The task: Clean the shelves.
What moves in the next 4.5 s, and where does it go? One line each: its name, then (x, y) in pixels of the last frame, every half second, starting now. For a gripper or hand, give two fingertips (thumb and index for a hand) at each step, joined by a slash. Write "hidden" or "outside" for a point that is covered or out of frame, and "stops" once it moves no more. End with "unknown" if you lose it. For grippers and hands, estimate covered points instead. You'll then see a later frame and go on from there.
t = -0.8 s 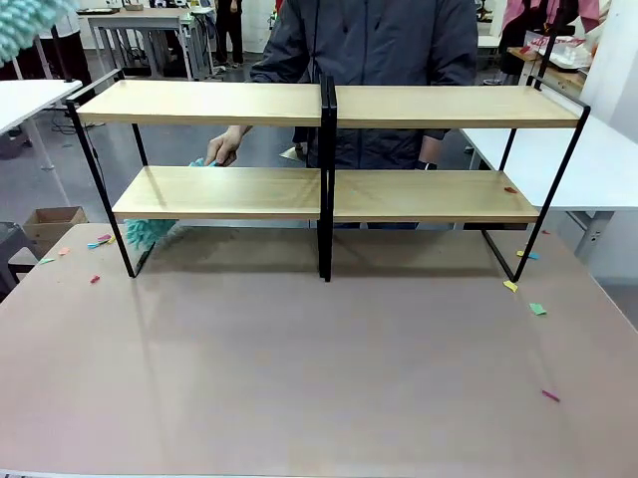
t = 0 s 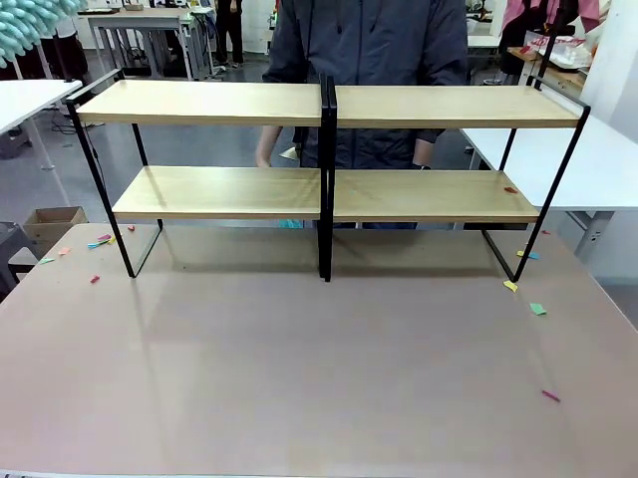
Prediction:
turquoise microfiber duster: (18, 26) (32, 126) (45, 227) (84, 277) (130, 314) (160, 351) (165, 387) stops
hand on the left: (270, 186)/(265, 197) (280, 194)/(278, 209) (289, 202)/(291, 222) (301, 200)/(303, 219) (314, 196)/(314, 214) (321, 193)/(321, 210) stops
hand on the right: (411, 199)/(412, 216) (413, 201)/(414, 219) (414, 203)/(415, 222) (420, 203)/(419, 222) (427, 204)/(424, 222) stops
robot's left gripper: outside outside outside outside (38, 380)/(40, 378) (53, 350)/(62, 342) (70, 290)/(63, 284) (21, 212)/(21, 237) outside/(25, 199) (8, 153)/(31, 208)
robot's right gripper: outside outside outside (567, 224)/(559, 192) (595, 203)/(593, 169) (591, 206)/(589, 173) (593, 208)/(590, 175) (595, 197)/(601, 150) (630, 183)/outside (612, 186)/(630, 118)

